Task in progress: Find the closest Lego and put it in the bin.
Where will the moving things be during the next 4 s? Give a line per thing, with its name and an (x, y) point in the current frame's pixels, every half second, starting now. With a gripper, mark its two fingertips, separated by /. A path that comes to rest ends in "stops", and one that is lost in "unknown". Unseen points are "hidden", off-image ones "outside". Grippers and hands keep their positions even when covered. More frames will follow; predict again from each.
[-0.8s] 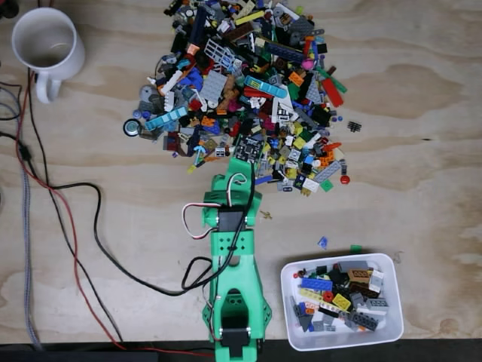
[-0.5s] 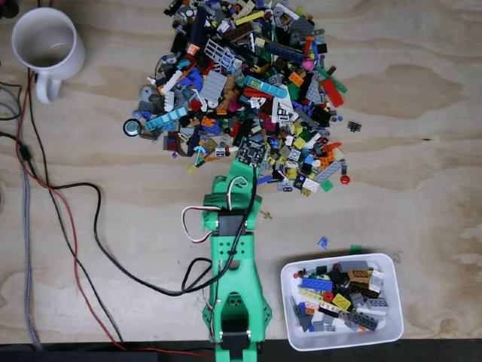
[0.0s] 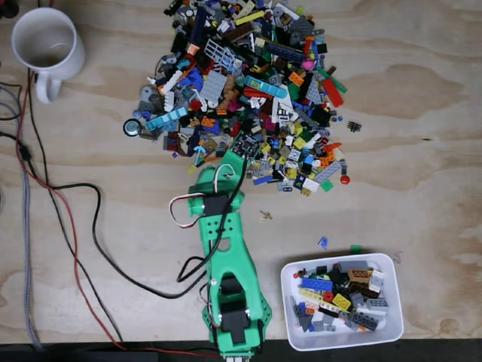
gripper: (216, 182)/(225, 191) (199, 176)/(206, 184) (192, 171)/(199, 179) (189, 171)/(194, 177) (190, 168)/(193, 172) (190, 169)/(192, 171) (214, 164)/(217, 167) (306, 216)/(307, 220) (332, 283)/(332, 289)

